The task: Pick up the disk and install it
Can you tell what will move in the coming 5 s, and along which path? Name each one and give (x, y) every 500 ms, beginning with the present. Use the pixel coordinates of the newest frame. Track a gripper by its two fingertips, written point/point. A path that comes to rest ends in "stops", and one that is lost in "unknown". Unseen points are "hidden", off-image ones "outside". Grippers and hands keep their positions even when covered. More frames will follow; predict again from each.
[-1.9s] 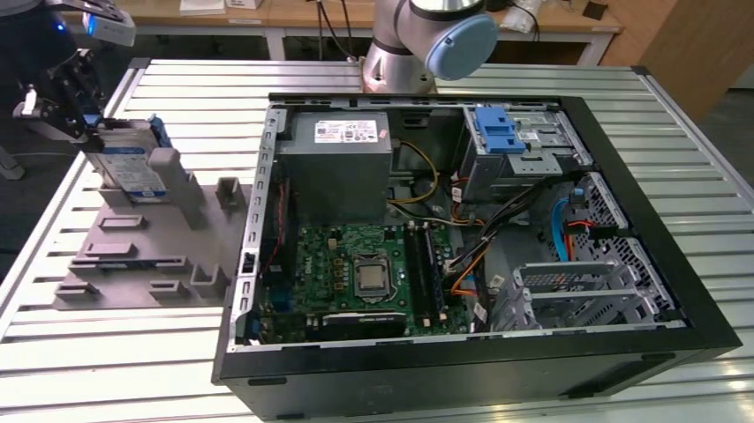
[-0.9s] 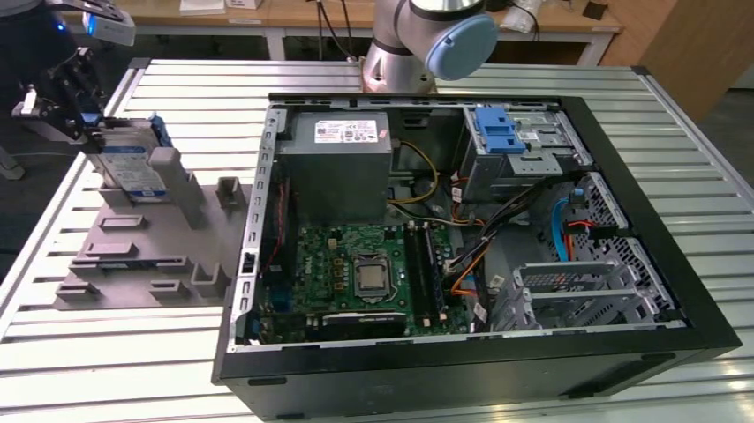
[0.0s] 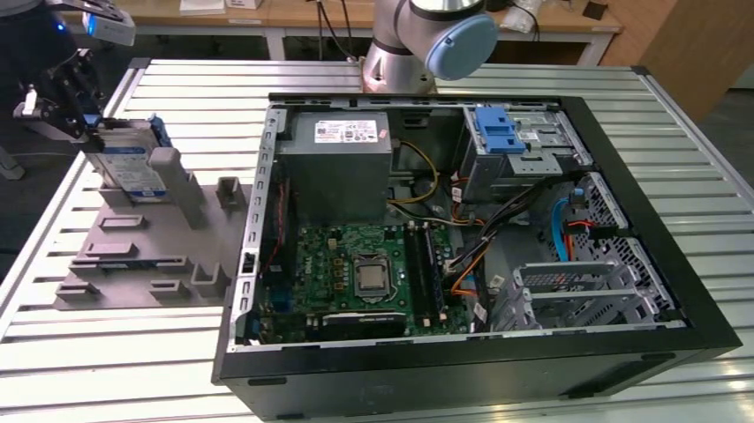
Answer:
hard disk in blue caddy: (131, 161) (131, 160) (130, 159) (130, 157) (128, 155) (127, 154) (126, 152) (125, 149) (124, 147) stops
gripper: (106, 137)/(98, 151) (105, 136)/(97, 150) (103, 133)/(95, 147) (103, 132)/(95, 146) (102, 131)/(94, 145) (101, 130)/(93, 143) (99, 127)/(91, 140) (97, 123)/(89, 137) (95, 121)/(87, 135) stops

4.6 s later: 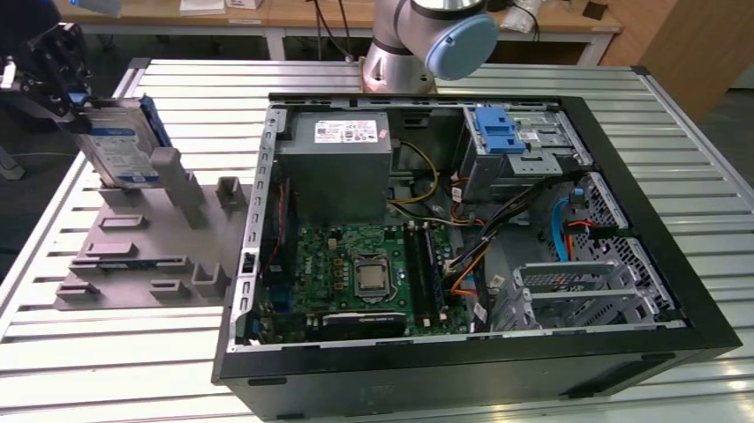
hard disk in blue caddy: (123, 145) (121, 142) (120, 140) (119, 138) (118, 136) (117, 135) (116, 133) (115, 132) (114, 130) stops
gripper: (94, 118)/(85, 132) (92, 115)/(83, 129) (91, 114)/(82, 128) (89, 111)/(80, 125) (88, 109)/(79, 123) (87, 107)/(78, 121) (86, 105)/(76, 119) (85, 104)/(75, 118) (83, 102)/(74, 116) stops

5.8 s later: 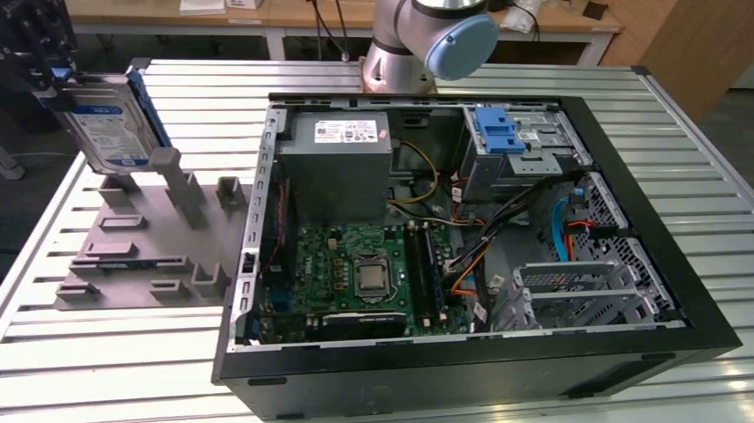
hard disk in blue caddy: (111, 123) (110, 122) (109, 120) (108, 118) (108, 116) (106, 114) (105, 111) (103, 108) (102, 106) stops
gripper: (79, 95)/(69, 109) (78, 93)/(68, 107) (76, 91)/(66, 105) (75, 89)/(65, 103) (74, 87)/(64, 101) (72, 85)/(62, 99) (71, 82)/(60, 96) (69, 79)/(58, 93) (67, 77)/(57, 91) stops

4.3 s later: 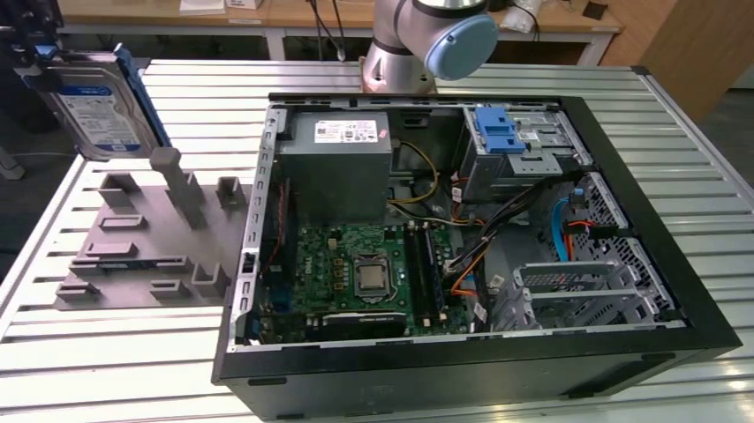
hard disk in blue caddy: (101, 105) (101, 103) (100, 101) (99, 100) (98, 98) (97, 95) (95, 92) (92, 87) (89, 82) (85, 76) (81, 69)
gripper: (67, 76)/(56, 90) (65, 74)/(55, 88) (64, 72)/(53, 86) (63, 70)/(52, 84) (61, 67)/(50, 81) (60, 65)/(48, 79) (57, 61)/(46, 75) (55, 57)/(43, 71) (50, 50)/(38, 64) (45, 43)/(33, 56) (40, 35)/(28, 48)

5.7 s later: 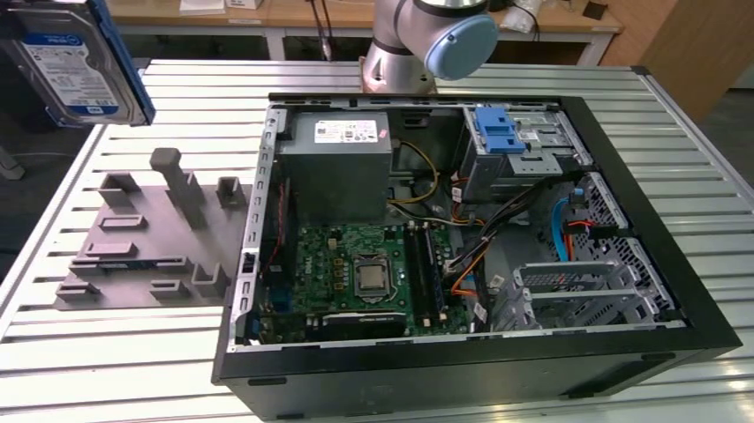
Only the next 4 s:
hard disk in blue caddy: (75, 60) (72, 54) (68, 48) (65, 41) (61, 35) (57, 28) (55, 24) stops
gripper: (34, 24)/(20, 37) (29, 17)/(15, 30) (25, 10)/(10, 23) (19, 2)/(5, 14) outside outside outside outside outside

